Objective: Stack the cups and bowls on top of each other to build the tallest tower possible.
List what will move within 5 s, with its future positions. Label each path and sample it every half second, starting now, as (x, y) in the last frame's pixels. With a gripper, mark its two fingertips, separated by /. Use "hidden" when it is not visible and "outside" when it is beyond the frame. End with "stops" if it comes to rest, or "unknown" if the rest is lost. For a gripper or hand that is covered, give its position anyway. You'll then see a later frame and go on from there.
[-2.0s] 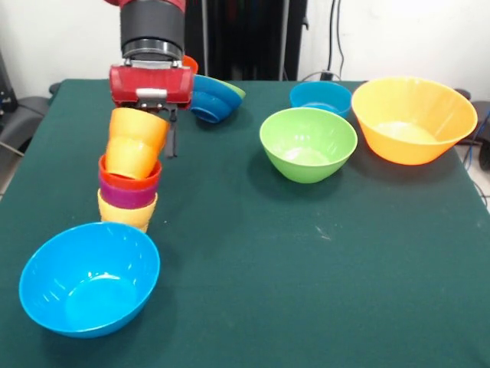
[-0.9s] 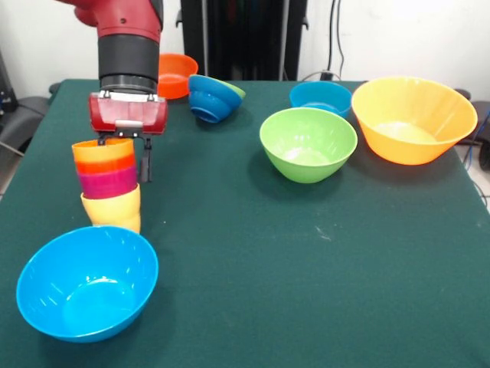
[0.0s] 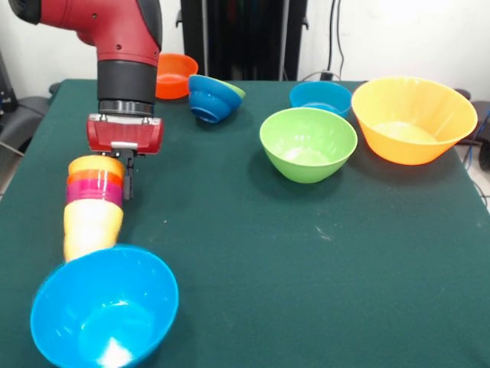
orange cup: (95, 182) (96, 185) (97, 183) (97, 171) (98, 167) (101, 164) (108, 152) (117, 139) (127, 125) (131, 119) (132, 117)
red cup: (94, 195) (94, 197) (96, 195) (94, 184) (96, 180) (99, 177) (106, 165) (116, 152) (126, 137) (130, 130) (131, 128)
purple cup: (93, 206) (93, 208) (94, 207) (93, 196) (93, 192) (96, 189) (103, 177) (113, 163) (124, 149) (129, 142) (130, 140)
yellow cup: (91, 231) (90, 234) (90, 232) (89, 221) (89, 219) (91, 215) (98, 202) (109, 188) (122, 172) (127, 165) (128, 163)
gripper: (126, 198)/(125, 198) (127, 200)/(126, 200) (127, 198)/(127, 198) (126, 185)/(126, 185) (127, 184)/(127, 184) (130, 179)/(130, 179) (136, 167)/(136, 167) (147, 151)/(147, 151) (154, 138)/(154, 138) (157, 130)/(157, 129) (158, 128)/(158, 128)

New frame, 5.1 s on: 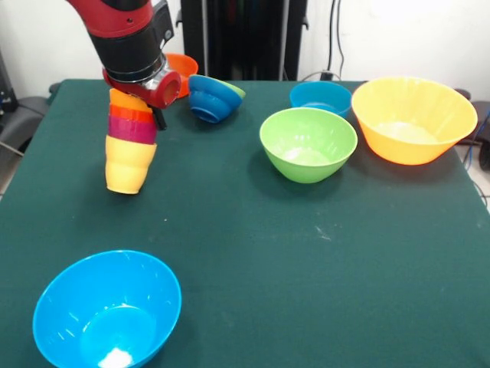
orange cup: (132, 117) (131, 118) (131, 119) (132, 121) (132, 123) (132, 124) (131, 127) (128, 130) (125, 135) (123, 137) (124, 142)
red cup: (131, 128) (131, 130) (131, 130) (131, 133) (132, 134) (131, 135) (130, 137) (127, 141) (125, 145) (123, 147) (124, 152)
purple cup: (130, 140) (130, 141) (130, 142) (131, 144) (131, 145) (131, 146) (130, 148) (127, 151) (125, 154) (123, 156) (124, 160)
yellow cup: (129, 163) (129, 163) (129, 164) (129, 166) (129, 167) (129, 167) (128, 168) (126, 171) (125, 173) (123, 175) (124, 178)
gripper: (158, 129)/(158, 129) (158, 130)/(157, 130) (158, 131)/(158, 131) (158, 135)/(158, 135) (158, 136)/(158, 136) (158, 138)/(158, 138) (157, 140)/(157, 140) (153, 144)/(153, 144) (150, 149)/(149, 149) (147, 153)/(147, 153) (168, 164)/(147, 156)

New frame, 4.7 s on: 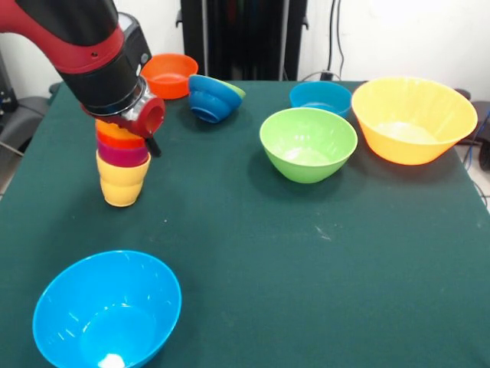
orange cup: (122, 138) (126, 145) (125, 144) (115, 142) (117, 134) (119, 130) (117, 130) (118, 132) (118, 133) (114, 137) (111, 140)
gripper: (155, 157)/(143, 152) (171, 166)/(148, 158) (168, 165)/(145, 158) (156, 158)/(132, 151) (154, 145)/(130, 137) (157, 134)/(133, 126) (155, 129)/(131, 122) (155, 122)/(130, 115) (156, 116)/(131, 108) (159, 114)/(134, 107) (160, 107)/(135, 100)

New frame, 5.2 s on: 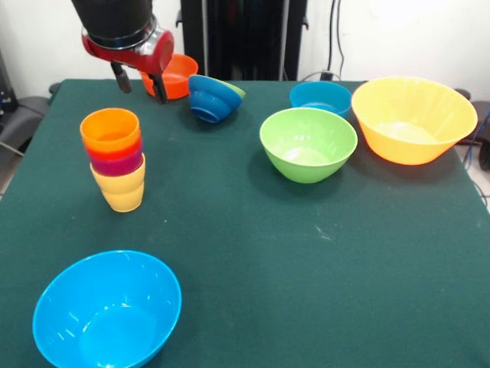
gripper: (159, 103)/(134, 95) (169, 83)/(143, 75) (193, 52)/(168, 46) (204, 55)/(180, 49) (209, 67)/(187, 61) (215, 58)/(194, 52) (221, 48)/(200, 45) (220, 47)/(200, 44) (216, 60)/(195, 56) (196, 71)/(175, 64) (181, 69)/(160, 62)

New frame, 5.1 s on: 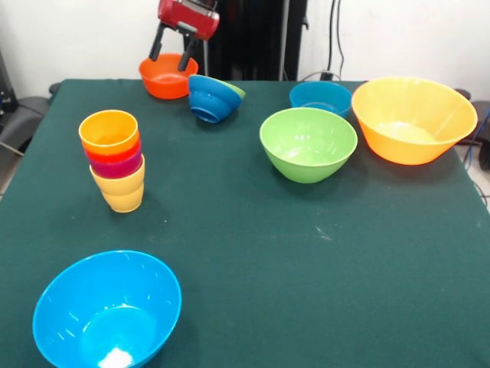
small dark blue bowl: (214, 99) (214, 99) (214, 99) (214, 99) (214, 99) (214, 99) (214, 99) (217, 100) (226, 103) (226, 104) (231, 106)
small green bowl: (217, 95) (217, 95) (217, 95) (217, 95) (217, 95) (217, 95) (217, 95) (219, 96) (227, 99) stops
gripper: (180, 69)/(160, 61) (187, 70)/(167, 63) (199, 72)/(180, 65) (203, 73)/(184, 66) (199, 68)/(181, 61) (203, 66)/(186, 59) (210, 71)/(194, 65) (214, 84)/(197, 78) (223, 104)/(205, 98) (222, 108)/(204, 102) (202, 104)/(202, 104)

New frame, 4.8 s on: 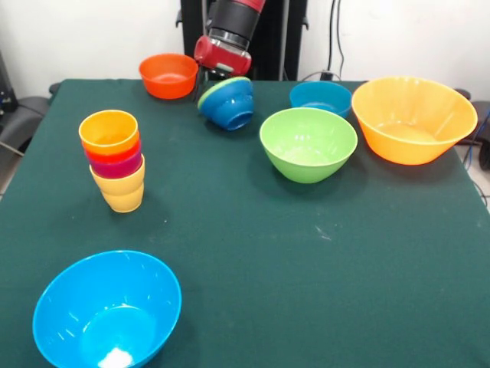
small dark blue bowl: (228, 104) (233, 107) (232, 111) (234, 117) (237, 120) (236, 119) (235, 120) (237, 122) (245, 128) (248, 126) (249, 126)
small green bowl: (226, 100) (228, 104) (226, 110) (230, 117) (234, 121) (232, 120) (232, 120) (235, 123) (241, 128) (243, 124) (244, 123)
gripper: (221, 108)/(203, 102) (201, 104)/(201, 104) (202, 103)/(202, 103) (218, 98)/(218, 98) (216, 91)/(200, 88) (222, 90)/(201, 87) (229, 92)/(207, 90) (222, 93)/(199, 91) (248, 94)/(225, 95) (275, 85)/(252, 87) (281, 76)/(258, 79)

